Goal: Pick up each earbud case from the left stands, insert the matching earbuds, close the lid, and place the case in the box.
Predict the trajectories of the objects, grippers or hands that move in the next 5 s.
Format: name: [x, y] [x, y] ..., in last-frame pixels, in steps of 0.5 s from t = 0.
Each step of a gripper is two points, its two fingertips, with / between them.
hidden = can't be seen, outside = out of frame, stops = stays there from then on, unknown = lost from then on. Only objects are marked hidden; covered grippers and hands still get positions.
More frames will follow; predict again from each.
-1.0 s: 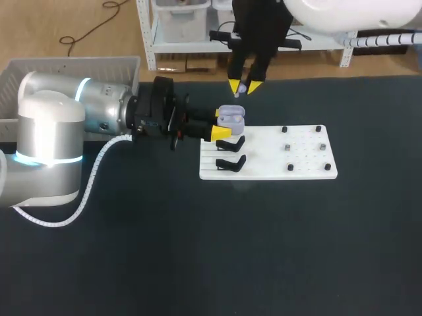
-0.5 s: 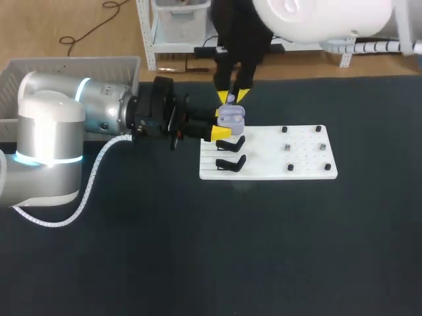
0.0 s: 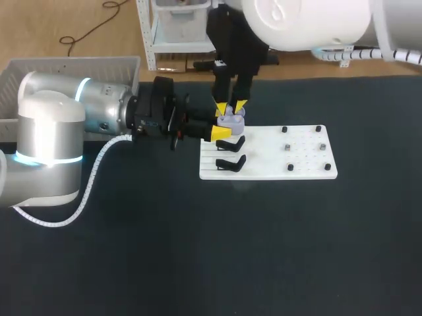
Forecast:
lavender earbud case: [231, 120] [231, 120] [231, 120] [231, 120] [231, 120] [231, 120] [231, 120] [231, 120] [231, 120] [218, 111] [206, 102]
robot's left gripper: [232, 122]/[230, 131] [232, 122]/[230, 131] [232, 122]/[230, 131] [232, 122]/[230, 131] [232, 122]/[230, 131] [232, 122]/[230, 131] [232, 122]/[230, 131] [232, 122]/[230, 131] [232, 122]/[230, 131] [232, 122]/[230, 131] [225, 113]/[224, 119]
robot's right gripper: [224, 113]/[232, 112] [224, 116]/[232, 114] [224, 113]/[232, 112] [222, 114]/[230, 113] [222, 116]/[230, 114] [222, 118]/[230, 117] [208, 110]/[236, 105] [227, 87]/[274, 88] [237, 107]/[282, 109] [235, 112]/[280, 114] [234, 69]/[284, 72]

